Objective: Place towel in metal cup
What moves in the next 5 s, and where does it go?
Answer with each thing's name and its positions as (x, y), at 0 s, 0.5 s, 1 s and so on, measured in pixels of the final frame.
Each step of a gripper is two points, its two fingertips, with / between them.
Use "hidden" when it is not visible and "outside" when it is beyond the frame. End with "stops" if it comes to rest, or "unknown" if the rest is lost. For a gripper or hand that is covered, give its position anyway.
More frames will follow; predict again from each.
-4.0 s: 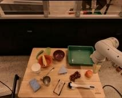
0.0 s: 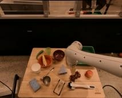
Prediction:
robot's right gripper: (73, 73)/(67, 60) (71, 72)/(65, 60) (68, 72)/(62, 61) (67, 71)/(61, 60) (67, 70)/(61, 60) (67, 70)/(61, 60) (67, 70)/(60, 60) (67, 70)/(60, 61) (67, 70)/(60, 61) (68, 71)/(61, 62) (68, 71)/(61, 62)

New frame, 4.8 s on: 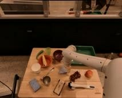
folded blue-gray towel: (63, 70) (63, 70) (63, 70) (63, 70) (63, 70) (63, 70) (62, 70) (62, 68) (62, 66) (62, 64) (62, 62)
robot's right gripper: (68, 71)/(61, 62) (68, 71)/(61, 62) (68, 72)/(61, 63) (68, 72)/(61, 63) (67, 72)/(61, 65) (65, 70)/(63, 68) (64, 69)/(64, 68) (64, 67)/(64, 66) (64, 65)/(64, 65) (64, 63)/(63, 62) (64, 61)/(63, 60)

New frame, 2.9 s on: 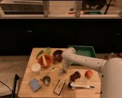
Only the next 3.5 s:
folded blue-gray towel: (62, 71) (62, 68) (62, 66) (62, 64) (62, 62) (62, 60) (61, 58) (61, 57)
robot's right gripper: (64, 69)/(64, 68) (64, 67)/(64, 66) (64, 65)/(64, 65) (64, 64)/(63, 63) (64, 61)/(63, 61) (64, 59)/(63, 58) (64, 56)/(63, 55) (64, 54)/(63, 53)

